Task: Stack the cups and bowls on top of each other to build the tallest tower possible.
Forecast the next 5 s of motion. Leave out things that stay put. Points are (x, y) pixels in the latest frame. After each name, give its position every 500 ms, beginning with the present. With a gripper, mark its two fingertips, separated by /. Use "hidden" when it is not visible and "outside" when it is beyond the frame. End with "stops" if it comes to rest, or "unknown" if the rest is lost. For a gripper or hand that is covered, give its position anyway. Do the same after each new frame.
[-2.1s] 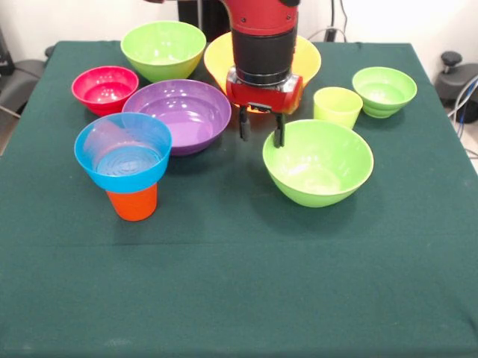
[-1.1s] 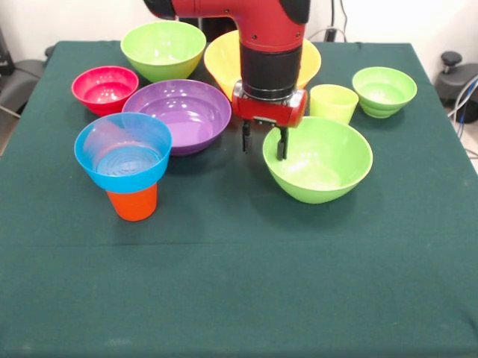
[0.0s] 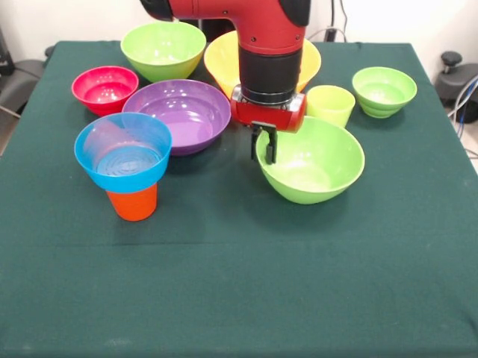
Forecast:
large green bowl: (311, 159) (309, 160) (308, 158) (311, 138) (331, 125) (347, 117) (347, 105) (315, 99) (269, 89) (235, 75) (207, 59)
robot gripper: (254, 159)/(270, 163) (253, 160)/(269, 163) (253, 153)/(267, 157) (261, 134)/(273, 137) (283, 125)/(294, 128) (297, 119)/(308, 122) (286, 112)/(300, 109) (252, 101)/(266, 97) (208, 89)/(223, 87) (176, 75)/(191, 75) (150, 62)/(164, 61)

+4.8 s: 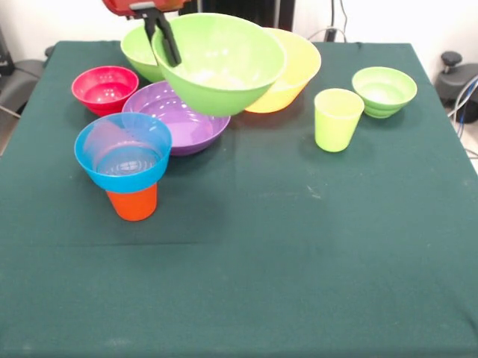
large green bowl: (219, 63) (189, 51) (167, 49) (161, 62) (177, 103) (178, 128) (162, 126) (149, 123) (126, 121) (114, 116) (116, 102)
robot gripper: (161, 66)/(176, 66) (133, 56)/(147, 54) (110, 53)/(125, 51) (102, 66)/(117, 64) (116, 106)/(131, 106) (117, 134)/(132, 134) (102, 132)/(117, 132) (90, 130)/(105, 130) (71, 127)/(85, 126) (62, 121)/(75, 121) (65, 108)/(78, 107)

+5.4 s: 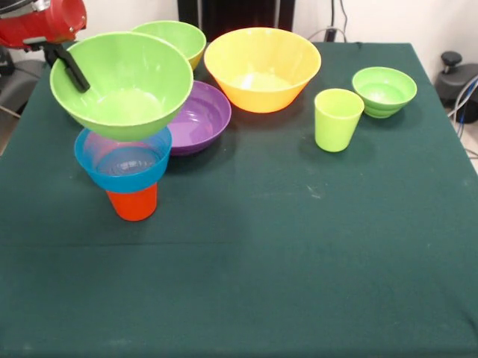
large green bowl: (122, 86) (127, 77) (130, 72) (130, 73) (130, 85) (127, 97) (122, 105) (119, 113) (121, 118) (120, 119) (115, 116)
robot gripper: (71, 92)/(84, 91) (75, 82)/(89, 81) (77, 78)/(90, 76) (76, 79)/(90, 77) (75, 90)/(88, 89) (71, 102)/(85, 101) (67, 110)/(80, 109) (65, 117)/(79, 116) (69, 122)/(82, 121) (69, 123)/(82, 122) (61, 120)/(75, 119)

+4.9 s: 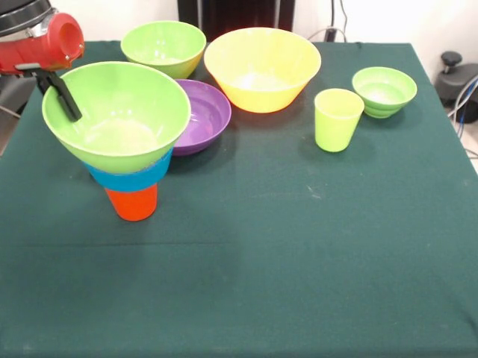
large green bowl: (116, 117) (111, 115) (111, 116) (115, 115) (128, 111) (134, 110) (134, 110) (131, 109) (126, 110) (125, 111) (123, 113)
robot gripper: (63, 121)/(77, 120) (58, 118)/(71, 118) (58, 119)/(71, 119) (63, 118)/(77, 118) (75, 116)/(89, 115) (84, 114)/(97, 113) (83, 115)/(96, 114) (79, 114)/(93, 113) (75, 115)/(88, 114) stops

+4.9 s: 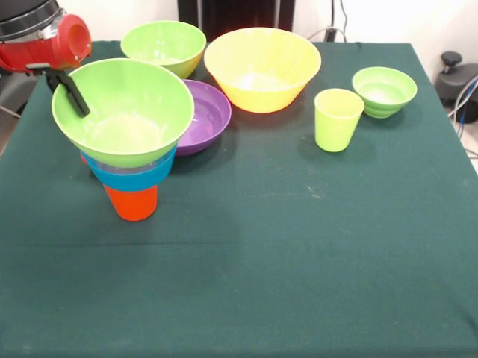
robot gripper: (72, 116)/(85, 116) (71, 117)/(84, 116) (72, 118)/(85, 117) (78, 122)/(94, 121) (77, 123)/(102, 123) (69, 125)/(105, 124) (64, 122)/(103, 121) (48, 102)/(86, 101) (29, 66)/(67, 62) (39, 29)/(80, 24) outside

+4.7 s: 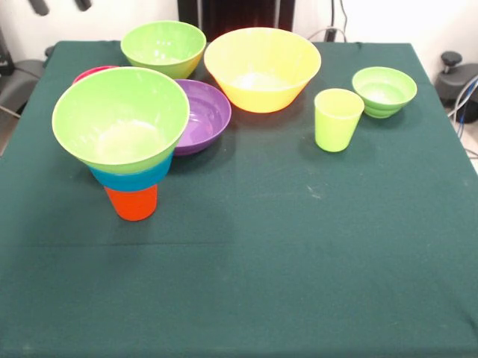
robot gripper: (43, 13)/(85, 9) outside outside (192, 10)/(239, 11) (232, 28)/(276, 23) (249, 28)/(291, 26) (292, 39)/(335, 38) (325, 56)/(369, 56) (299, 81)/(338, 84) (281, 85)/(318, 90) (271, 89)/(308, 94)

